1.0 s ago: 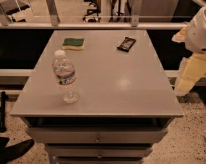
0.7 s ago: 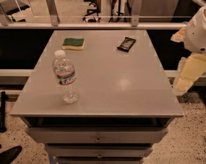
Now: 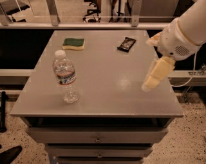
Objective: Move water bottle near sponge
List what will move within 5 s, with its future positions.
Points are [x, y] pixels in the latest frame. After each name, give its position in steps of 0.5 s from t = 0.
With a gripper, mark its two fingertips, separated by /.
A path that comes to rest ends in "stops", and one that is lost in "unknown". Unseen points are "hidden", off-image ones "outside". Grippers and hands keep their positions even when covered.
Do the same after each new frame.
clear plastic water bottle: [66, 78] [66, 78] [66, 78] [66, 78] [66, 78] [69, 76] [79, 72] [79, 70] [79, 64] [90, 38] [97, 22]
robot gripper with yellow fingers: [145, 88]/[147, 42] [118, 86]/[123, 44] [92, 85]/[101, 48] [73, 87]/[85, 51] [58, 88]/[72, 56] [54, 84]/[66, 60] [67, 74]/[73, 61] [67, 72]/[73, 59] [67, 66]/[73, 53] [79, 40]/[85, 28] [87, 23]/[92, 14]

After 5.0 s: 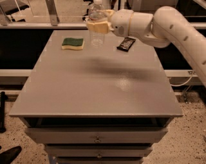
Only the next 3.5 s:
clear plastic water bottle: [97, 22] [90, 23] [87, 27] [87, 30] stops
robot gripper with yellow fingers: [87, 23]/[92, 14] [80, 22]/[85, 14] [78, 26]/[82, 19] [79, 29]/[83, 22] [78, 29]/[83, 23] [77, 31]/[83, 23] [78, 37]/[86, 24] [79, 42]/[89, 25]

